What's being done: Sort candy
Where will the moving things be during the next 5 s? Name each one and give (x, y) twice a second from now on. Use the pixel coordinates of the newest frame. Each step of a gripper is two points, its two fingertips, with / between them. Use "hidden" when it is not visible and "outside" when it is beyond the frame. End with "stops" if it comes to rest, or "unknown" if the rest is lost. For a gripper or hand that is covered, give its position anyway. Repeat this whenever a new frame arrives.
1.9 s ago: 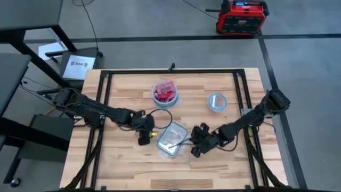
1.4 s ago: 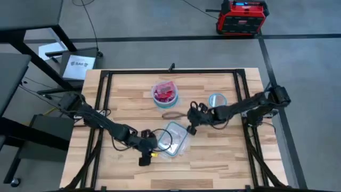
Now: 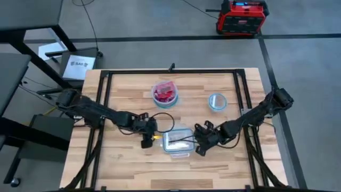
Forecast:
rectangular container with blue-rimmed lid: (178, 141) (175, 140) (175, 140) (177, 139) (179, 141) (181, 142) (182, 142) (183, 143) (190, 145) (194, 140) (192, 142)
left gripper: (155, 139)/(153, 137) (150, 145)/(149, 142) (149, 147)/(152, 144) (152, 147)/(158, 144) (157, 148)/(163, 145) (159, 149)/(162, 144) (162, 143)/(165, 139) (168, 136)/(171, 137) (169, 144)/(174, 150) (170, 142)/(175, 144) (171, 146)/(176, 147)
right gripper: (193, 139)/(193, 137) (173, 139)/(173, 137) (167, 141)/(166, 139) (166, 141)/(166, 140) (166, 143)/(165, 141) (170, 143)/(169, 141) (179, 145)/(178, 143) (186, 146)/(186, 143) (185, 137)/(185, 135) (188, 143)/(188, 141) (187, 143)/(187, 142)

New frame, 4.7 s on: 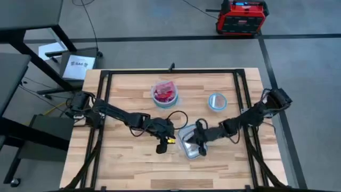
left gripper: (170, 142)/(175, 143) (172, 149)/(176, 150) (174, 147)/(178, 148) (174, 143)/(178, 142) (172, 145)/(177, 143) (175, 146)/(179, 144) (174, 147)/(178, 145) (176, 148)/(180, 145) (177, 150)/(180, 147) (178, 153)/(179, 150) (178, 153)/(179, 150)
right gripper: (186, 142)/(186, 141) (188, 144)/(187, 142) (187, 145)/(186, 143) (185, 145)/(184, 143) (184, 145)/(184, 143) (184, 145)/(184, 143) (185, 145)/(184, 144) (185, 146)/(185, 144) (189, 142)/(189, 140) (194, 138)/(194, 136) (199, 137)/(199, 135)

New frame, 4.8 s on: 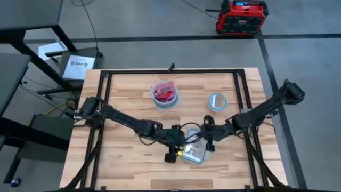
rectangular container with blue-rimmed lid: (196, 146) (195, 144) (194, 142) (193, 140) (193, 141) (192, 144) (190, 145) (189, 146) (189, 149) (192, 147) (200, 141)
left gripper: (178, 154)/(179, 151) (178, 151)/(179, 148) (178, 148)/(178, 145) (178, 145)/(178, 142) (175, 148)/(176, 145) (176, 145)/(177, 142) (171, 142)/(172, 139) (167, 149)/(174, 145) (172, 151)/(178, 149) (166, 150)/(170, 145) (159, 148)/(164, 142)
right gripper: (197, 135)/(197, 133) (201, 140)/(201, 138) (205, 144)/(204, 142) (208, 148)/(208, 146) (202, 143)/(202, 141) (196, 144)/(196, 143) (186, 144)/(186, 142) (180, 147)/(180, 145) (181, 148)/(181, 147) (187, 147)/(187, 146) (199, 142)/(198, 139)

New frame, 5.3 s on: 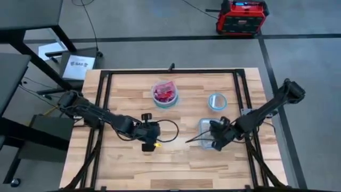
round tub of pink candy: (165, 93) (165, 93) (165, 93) (162, 98) (158, 109) (163, 127) (167, 130) stops
left gripper: (156, 146)/(161, 142) (162, 128)/(161, 122) (166, 115)/(165, 107) (164, 118)/(163, 110) (158, 132)/(158, 122) (159, 151)/(161, 141) (162, 135)/(163, 125) (160, 116)/(161, 108) (155, 109)/(157, 103) stops
right gripper: (210, 134)/(210, 130) (198, 132)/(198, 130) (195, 135)/(195, 133) (194, 135)/(194, 134) stops

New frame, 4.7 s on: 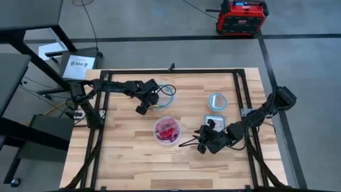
round clear lid with teal rim: (161, 96) (161, 96) (161, 96) (160, 95) (159, 95) (159, 94) (159, 94) (159, 94) (159, 94) (160, 93) (160, 87)
left gripper: (154, 107)/(156, 103) (154, 107)/(156, 103) (154, 107)/(156, 103) (154, 106)/(156, 104) (154, 106)/(155, 104) (153, 106)/(155, 104) (153, 106)/(155, 104) (153, 106)/(155, 104) (154, 105)/(155, 104) (154, 104)/(156, 102) (153, 99)/(155, 98)

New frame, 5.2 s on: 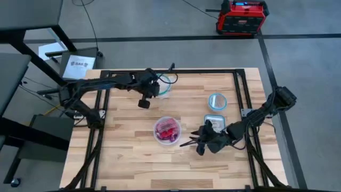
round clear lid with teal rim: (160, 85) (162, 103) (165, 122) (167, 125) (168, 121) (165, 126) (164, 130) (165, 130) (167, 130) (168, 128) (170, 127)
left gripper: (153, 97)/(155, 95) (153, 113)/(155, 111) (155, 129)/(157, 127) (157, 131)/(159, 129) (148, 120)/(149, 113) (135, 120)/(135, 113) (128, 121)/(128, 115) (130, 124)/(131, 119) (133, 127)/(134, 123) (153, 138)/(156, 135) (170, 137)/(173, 134)
right gripper: (189, 138)/(191, 133) (186, 130)/(188, 121) (179, 127)/(181, 116) (179, 129)/(176, 125) (180, 125)/(180, 123) (175, 124)/(175, 123) (173, 125)/(173, 123) (175, 126)/(175, 124) (178, 127)/(177, 125) (178, 124)/(178, 122) (179, 121)/(178, 119)

